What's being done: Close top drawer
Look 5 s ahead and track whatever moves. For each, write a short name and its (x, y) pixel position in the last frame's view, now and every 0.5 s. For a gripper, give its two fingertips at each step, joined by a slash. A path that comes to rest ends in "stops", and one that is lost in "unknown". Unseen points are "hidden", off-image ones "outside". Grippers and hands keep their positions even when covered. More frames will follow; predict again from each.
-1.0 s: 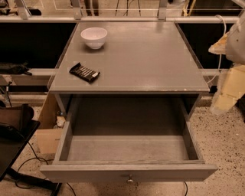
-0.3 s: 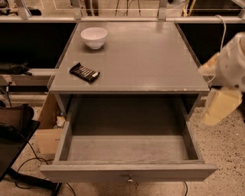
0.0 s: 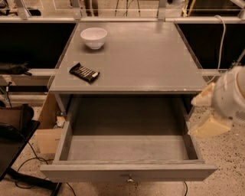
gray top drawer: (129, 136) (129, 136) (129, 136) (129, 136) (129, 136) (129, 130) (129, 126) (128, 121) (128, 119) (128, 113) (128, 110)
robot gripper with yellow fingers: (192, 102)/(189, 133) (172, 150)/(172, 160) (164, 175)/(165, 178) (162, 190)/(163, 192) (154, 189)/(155, 194) (153, 185)/(154, 190) (151, 180)/(152, 183) (150, 170)/(151, 173) (150, 156)/(151, 159) (149, 149)/(150, 152) (150, 140)/(151, 143)

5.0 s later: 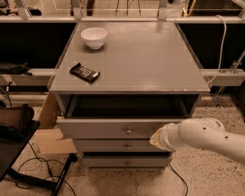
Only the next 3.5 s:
gray top drawer: (128, 110) (128, 109) (128, 108) (127, 107) stops
robot gripper with yellow fingers: (150, 140)/(151, 143) (150, 135)/(151, 138) (151, 131)/(152, 133) (152, 125)/(151, 134) (155, 119)/(148, 147) (155, 119)/(149, 139) (164, 124)/(161, 137) (178, 132)/(178, 139)

